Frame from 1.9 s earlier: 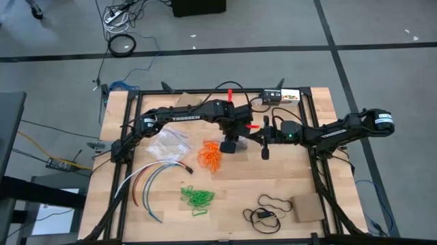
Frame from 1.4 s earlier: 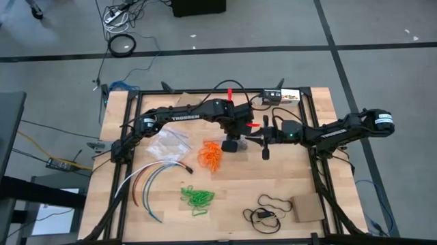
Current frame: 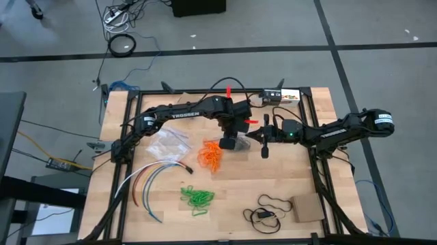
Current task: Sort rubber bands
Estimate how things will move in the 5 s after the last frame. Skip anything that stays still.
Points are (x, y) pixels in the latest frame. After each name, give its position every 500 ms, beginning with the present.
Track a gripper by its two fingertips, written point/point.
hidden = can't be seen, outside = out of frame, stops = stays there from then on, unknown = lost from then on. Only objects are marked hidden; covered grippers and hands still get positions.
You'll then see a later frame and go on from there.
clear bag of dark rubber bands: (236, 142) (236, 142) (237, 142) (237, 142) (237, 142) (237, 142) (237, 141) (238, 141) (238, 140) (242, 137) (253, 128)
robot's left gripper: (236, 136)/(236, 137) (235, 133)/(234, 140) (232, 133)/(231, 136) (233, 135)/(233, 137) (224, 131)/(224, 135) (226, 132)/(226, 136) (229, 132)/(230, 136) (229, 138)/(229, 138) (223, 135)/(223, 141) (222, 141)/(222, 142) (215, 118)/(216, 128)
robot's right gripper: (245, 135)/(245, 135) (245, 134)/(245, 134) (245, 134)/(245, 134) (245, 134)/(245, 134) (245, 133)/(245, 133) (245, 133)/(245, 133) (245, 133)/(245, 133) (246, 133)/(246, 133) (246, 132)/(246, 132) (247, 128)/(247, 128) (257, 118)/(257, 118)

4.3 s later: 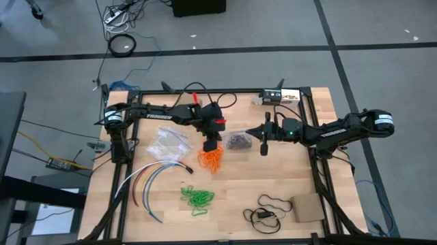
clear bag of dark rubber bands: (238, 140) (248, 132) (259, 123) (264, 120) stops
robot's left gripper: (221, 140)/(221, 140) (220, 127)/(221, 135) (204, 123)/(204, 133) (193, 140)/(193, 150) (192, 158)/(189, 168) (194, 170)/(191, 180) (176, 139)/(180, 146) (173, 143)/(176, 149) (181, 145)/(181, 145) (178, 146)/(178, 146) (178, 148)/(178, 149)
robot's right gripper: (246, 132)/(246, 132) (251, 122)/(251, 122) (272, 116)/(272, 116) (278, 113)/(282, 110) (258, 140)/(257, 132) (252, 164)/(249, 157) (239, 171)/(237, 164) (232, 176)/(230, 169) (231, 174)/(229, 167) (229, 165)/(228, 159) (229, 165)/(228, 159)

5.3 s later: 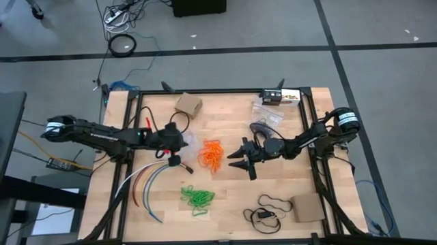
clear zip bag: (182, 146) (195, 142) (200, 144) (203, 144) (206, 144) (209, 144) stops
robot's left gripper: (188, 145)/(188, 145) (200, 142)/(200, 142) (203, 144)/(203, 144) (209, 146)/(209, 146) (211, 147)/(211, 147) (211, 140)/(211, 140) (212, 143)/(212, 143) (212, 145)/(212, 145) (210, 148)/(210, 148) stops
robot's right gripper: (229, 164)/(228, 158) (227, 146)/(227, 142) (216, 144)/(216, 140) (215, 143)/(216, 140) (217, 145)/(218, 141) (217, 147)/(218, 143) (215, 143)/(215, 140) (216, 144)/(217, 141) (216, 143)/(217, 140) (218, 146)/(218, 144) (219, 147)/(219, 144)

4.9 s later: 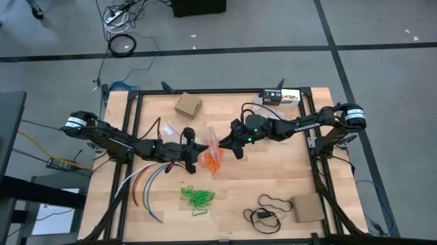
clear zip bag: (210, 148) (210, 146) (210, 144) (209, 142) (209, 140) (209, 138) (211, 137) (212, 137) (214, 126) stops
robot's left gripper: (209, 147)/(209, 147) (210, 145)/(210, 145) (211, 143)/(211, 143) (211, 141)/(212, 145) (214, 143)/(215, 150) (217, 133)/(218, 139) (219, 140)/(219, 140) (220, 145)/(220, 145) (222, 137)/(222, 137) (222, 132)/(222, 132) (218, 129)/(218, 129)
robot's right gripper: (219, 147)/(219, 144) (217, 147)/(218, 144) (217, 148)/(217, 145) (217, 149)/(217, 149) (218, 145)/(218, 145) (218, 145)/(218, 145) (219, 146)/(219, 146) (225, 142)/(225, 140) (227, 146)/(227, 142) (226, 137)/(227, 133) (228, 132)/(229, 129)

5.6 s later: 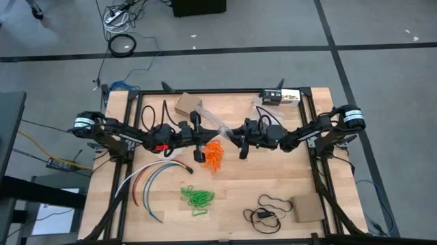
clear zip bag: (214, 124) (220, 124) (225, 128) (229, 131) (234, 130) (245, 134) (251, 137) stops
robot's left gripper: (220, 132)/(220, 132) (222, 132)/(222, 132) (224, 139)/(224, 139) (236, 146)/(236, 147) (237, 150)/(237, 154) (236, 160)/(233, 167) (214, 150)/(213, 160) (214, 159)/(213, 166) (219, 153)/(218, 158) (216, 157)/(215, 159) (213, 150)/(212, 155)
robot's right gripper: (224, 135)/(225, 132) (226, 138)/(226, 138) (240, 131)/(240, 131) (233, 133)/(233, 133) (239, 128)/(239, 128) (247, 129)/(247, 129) (253, 135)/(253, 135) stops

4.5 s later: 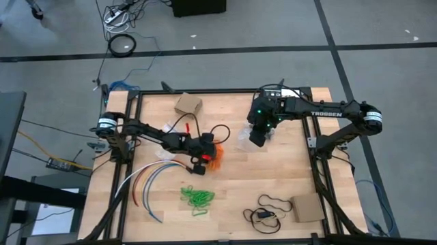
clear zip bag: (251, 137) (250, 137) (249, 137) (249, 137) (248, 136) (247, 136) (246, 136) (246, 136) (245, 136) (243, 137) (241, 138)
orange rubber band: hidden hidden (209, 154) (208, 153) (206, 148) (200, 149) (200, 149) (206, 146) (226, 135) (229, 137) (233, 140)
robot's left gripper: (216, 157)/(215, 159) (213, 150)/(212, 155) (212, 149)/(211, 162) (212, 143)/(212, 143) (210, 133)/(209, 145) (198, 139)/(198, 152) (197, 147)/(197, 155) (202, 141)/(202, 141) (231, 130)/(231, 130) (243, 137)/(243, 137) (236, 131)/(235, 137)
robot's right gripper: (250, 134)/(250, 134) (250, 135)/(250, 135) (250, 134)/(250, 134) (249, 133)/(249, 133) (249, 133)/(249, 133) (249, 133)/(249, 133) (248, 132)/(248, 132) (248, 132)/(248, 132) (247, 132)/(247, 132) (243, 134)/(243, 134) (241, 137)/(241, 137)

